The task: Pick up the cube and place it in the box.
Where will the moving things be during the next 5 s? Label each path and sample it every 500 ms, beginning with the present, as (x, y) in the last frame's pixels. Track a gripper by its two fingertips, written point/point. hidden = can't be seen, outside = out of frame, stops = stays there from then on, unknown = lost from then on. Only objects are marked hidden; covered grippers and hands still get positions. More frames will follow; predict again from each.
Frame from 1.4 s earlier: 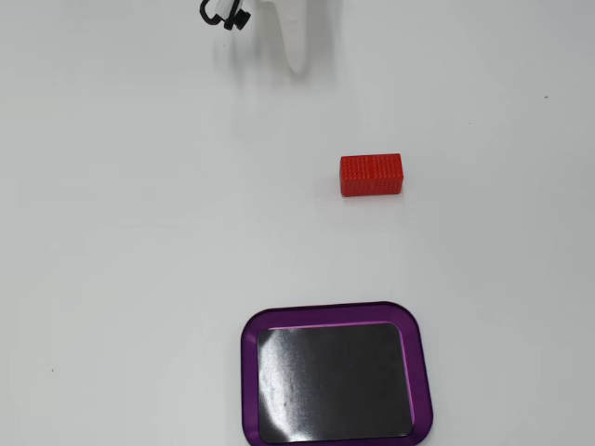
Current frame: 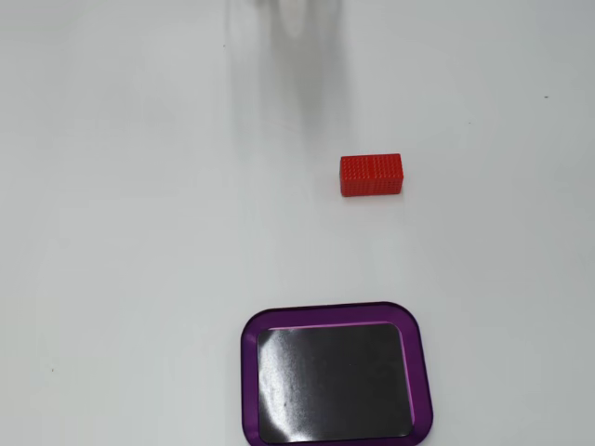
red block: (371, 175) (371, 175) (371, 175) (371, 175) (371, 175) (371, 168) (369, 135) (342, 179) (315, 223) (356, 301) (364, 365)
white robot gripper: (294, 35)/(294, 33) (334, 94)/(333, 80) (375, 153)/(371, 126) (386, 183)/(382, 151) (378, 194)/(375, 162) (370, 196)/(369, 164) (368, 159)/(367, 131) (343, 200)/(342, 175) (318, 241)/(316, 219) (363, 324)/(357, 298) (364, 347)/(357, 331)

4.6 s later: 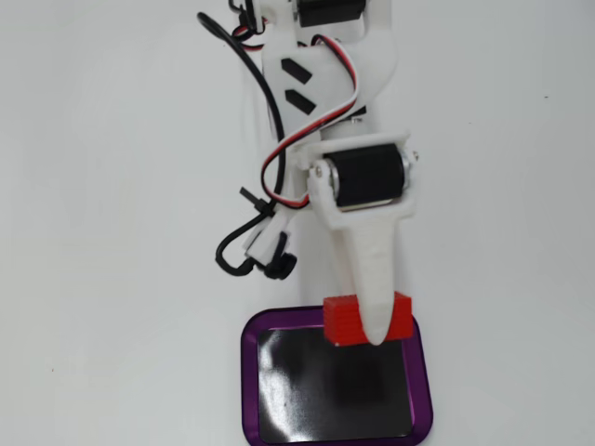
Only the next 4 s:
red block: (368, 319) (363, 376) (366, 417) stops
white robot gripper: (376, 343)/(368, 315) (361, 348)/(354, 334) (360, 281)/(357, 269) (296, 122)/(296, 124) (290, 4)/(290, 4) (298, 71)/(298, 72) (293, 83)/(293, 82) (296, 75)/(296, 73) (296, 74)/(296, 72)

